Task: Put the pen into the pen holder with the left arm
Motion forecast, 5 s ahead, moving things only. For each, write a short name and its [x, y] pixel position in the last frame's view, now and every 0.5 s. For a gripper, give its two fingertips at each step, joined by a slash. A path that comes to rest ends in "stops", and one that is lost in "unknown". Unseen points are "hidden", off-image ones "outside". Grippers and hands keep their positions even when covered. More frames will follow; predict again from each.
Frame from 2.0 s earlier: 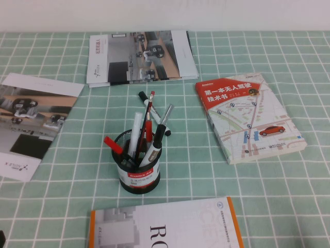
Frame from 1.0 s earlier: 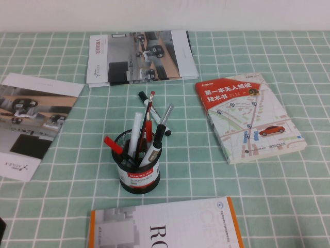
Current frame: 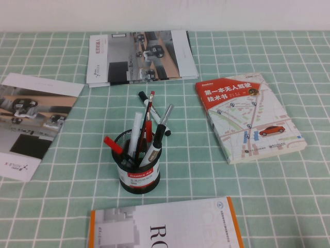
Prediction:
robot's left gripper: outside [29, 89]/[29, 89] [138, 64]/[138, 64] [157, 76]/[163, 76] [153, 92]/[173, 90] [153, 107]/[172, 106] [154, 112]/[169, 112] [155, 113]/[168, 113] [158, 115]/[163, 115] [161, 82]/[166, 83] [153, 20]/[158, 22]

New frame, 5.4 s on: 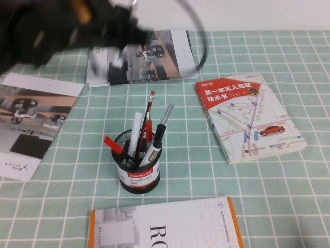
white marker with black cap: [127, 30] [115, 83] [135, 116] [140, 124] [139, 128] [139, 131] [140, 132] [142, 137] [144, 144] [145, 148] [145, 148]
robot's left gripper: [130, 21]/[136, 22] [106, 85]/[112, 87] [138, 117]/[143, 120] [149, 127]/[154, 130] [144, 131]/[149, 135] [140, 129]/[145, 132] [142, 130]/[147, 133] [143, 134]/[152, 139] [133, 128]/[142, 134] [79, 138]/[79, 138] [70, 156]/[70, 156]

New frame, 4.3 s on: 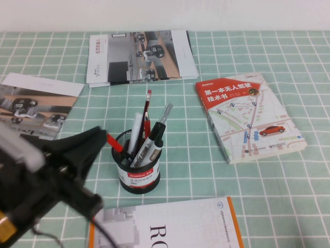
robot's left gripper: [103, 130]/[103, 130] [71, 151]/[71, 151] [35, 158]/[35, 158] outside outside stops

